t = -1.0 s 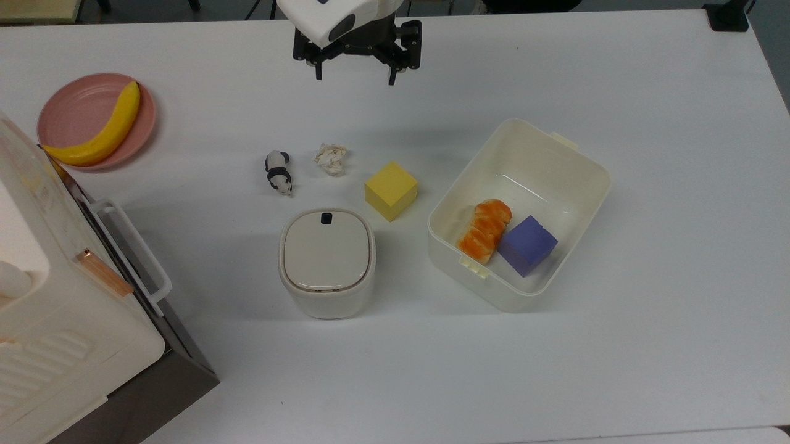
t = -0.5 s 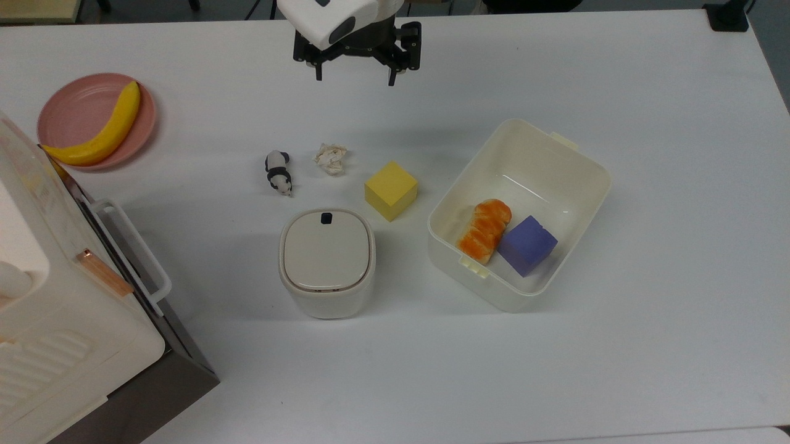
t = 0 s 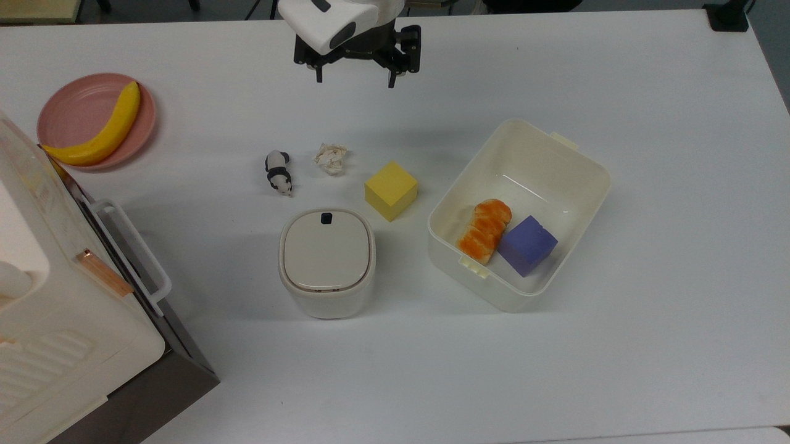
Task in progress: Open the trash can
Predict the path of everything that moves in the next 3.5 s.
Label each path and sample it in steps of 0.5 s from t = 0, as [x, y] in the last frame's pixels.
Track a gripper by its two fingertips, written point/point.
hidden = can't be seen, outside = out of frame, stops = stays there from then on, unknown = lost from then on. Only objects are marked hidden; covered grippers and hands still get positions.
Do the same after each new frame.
gripper: [323, 79]/[388, 84] [324, 84]/[388, 88] [329, 118]/[358, 119] [317, 178]/[318, 178] [325, 229]/[326, 229] [322, 221]/[323, 221] [303, 121]/[331, 119] [282, 96]/[348, 97]

